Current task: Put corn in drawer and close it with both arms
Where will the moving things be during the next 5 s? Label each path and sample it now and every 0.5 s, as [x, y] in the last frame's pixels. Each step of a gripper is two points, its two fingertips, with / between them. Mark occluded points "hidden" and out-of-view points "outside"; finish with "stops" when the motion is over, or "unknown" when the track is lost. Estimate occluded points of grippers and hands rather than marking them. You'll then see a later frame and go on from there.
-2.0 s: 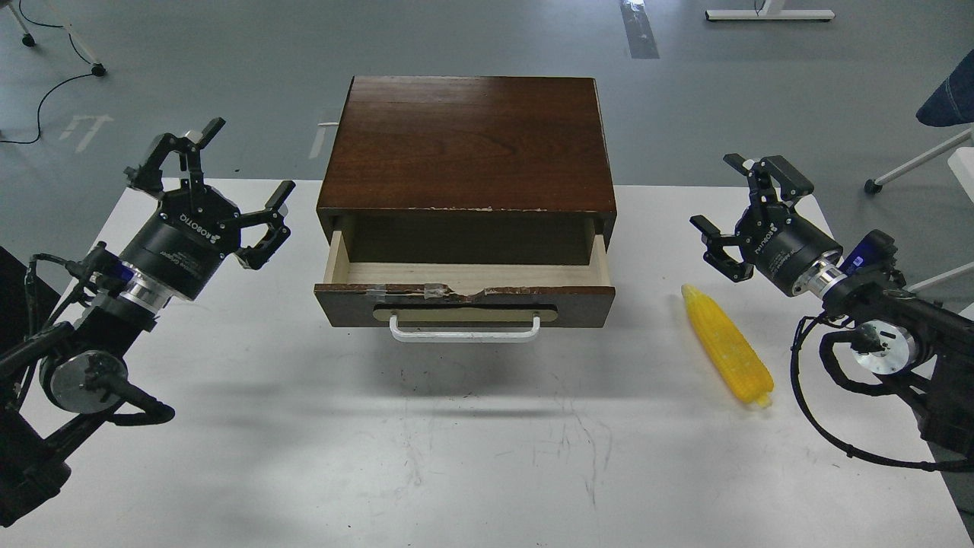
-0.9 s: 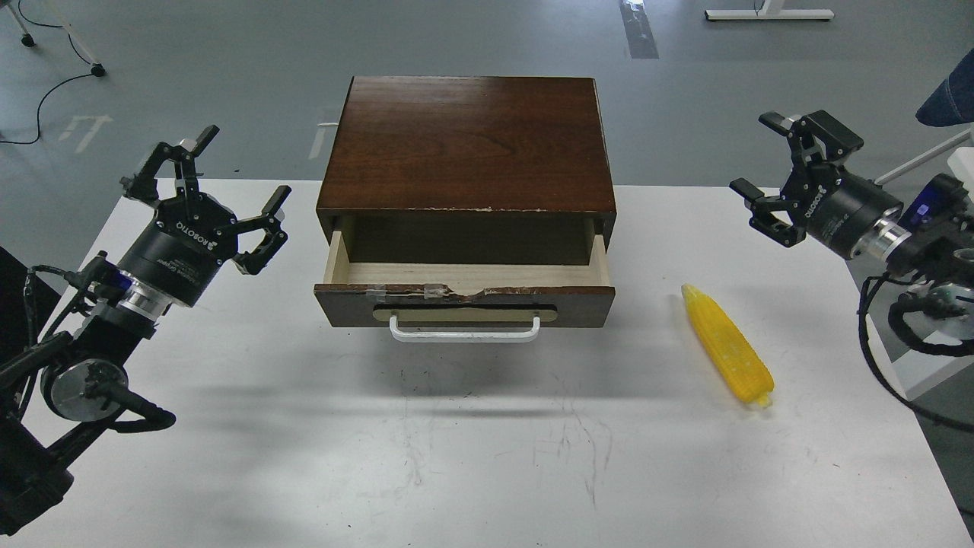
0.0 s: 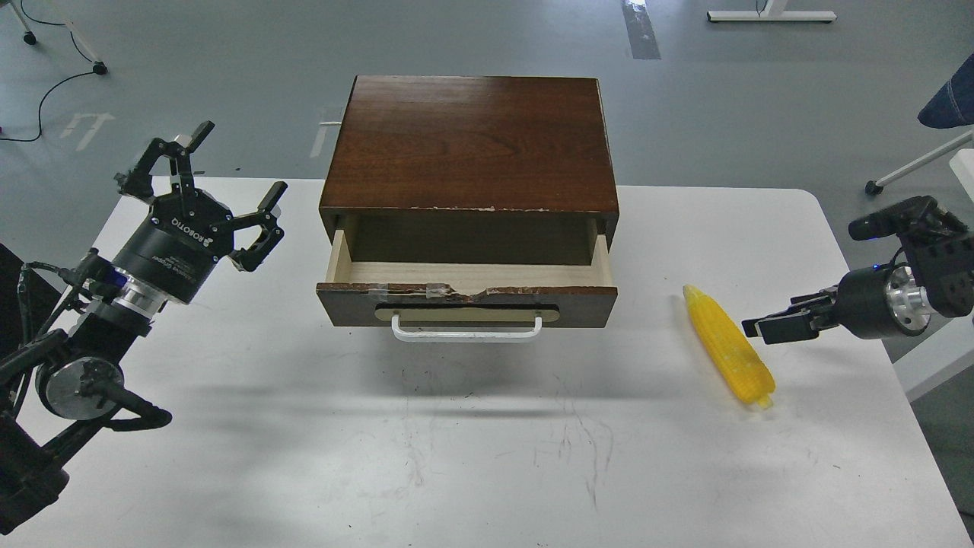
yellow corn cob: [727, 347] [727, 347] [727, 347] [735, 202] [674, 111] [556, 182] [453, 252] [453, 256] [445, 266] [442, 273] [441, 274]
robot's left gripper: [204, 115]/[275, 170] [203, 110]/[275, 165] [203, 109]/[274, 165] [199, 108]/[271, 164] [185, 103]/[257, 160] [169, 94]/[244, 152] [161, 92]/[236, 151] [159, 92]/[234, 151] [162, 94]/[236, 153] [153, 91]/[228, 149] [13, 28]/[109, 90]
robot's right gripper: [742, 332]/[787, 311] [713, 346]/[754, 322] [712, 353]/[732, 340] [730, 305]/[732, 304] [643, 82]/[646, 80] [519, 216]/[519, 213] [471, 268]/[470, 246] [473, 281]/[471, 240] [462, 221]/[471, 165] [550, 31]/[602, 10] [772, 85]/[772, 139]

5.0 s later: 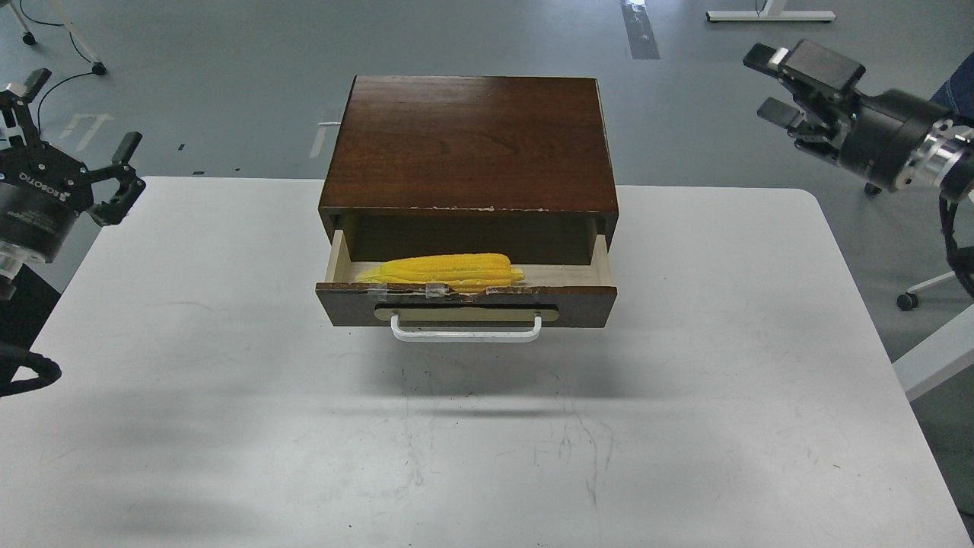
yellow corn cob: [441, 274] [441, 274] [441, 274] [441, 274] [441, 274] [440, 273] [438, 258] [438, 250] [438, 244] hidden hidden
wooden drawer with white handle: [466, 274] [466, 274] [466, 274] [466, 274] [466, 274] [466, 273] [464, 261] [464, 250] [466, 235] [466, 223] [466, 217]
robot's left gripper: [14, 35]/[110, 96] [271, 29]/[313, 96] [512, 352]/[494, 328] [481, 376]/[481, 376] [451, 346]/[451, 346] [449, 341]/[449, 341] [439, 324]/[439, 324] [431, 308]/[431, 308] [430, 286]/[430, 286] [423, 266]/[423, 266] [419, 252]/[419, 252]
robot's right gripper: [769, 77]/[771, 131] [777, 141]/[766, 197] [777, 169]/[768, 223] [780, 171]/[768, 226] [779, 182]/[768, 235] [779, 182]/[768, 236] [780, 184]/[769, 238] [779, 189]/[768, 242] [780, 191]/[769, 245] [781, 196]/[770, 249] [781, 200]/[771, 253]

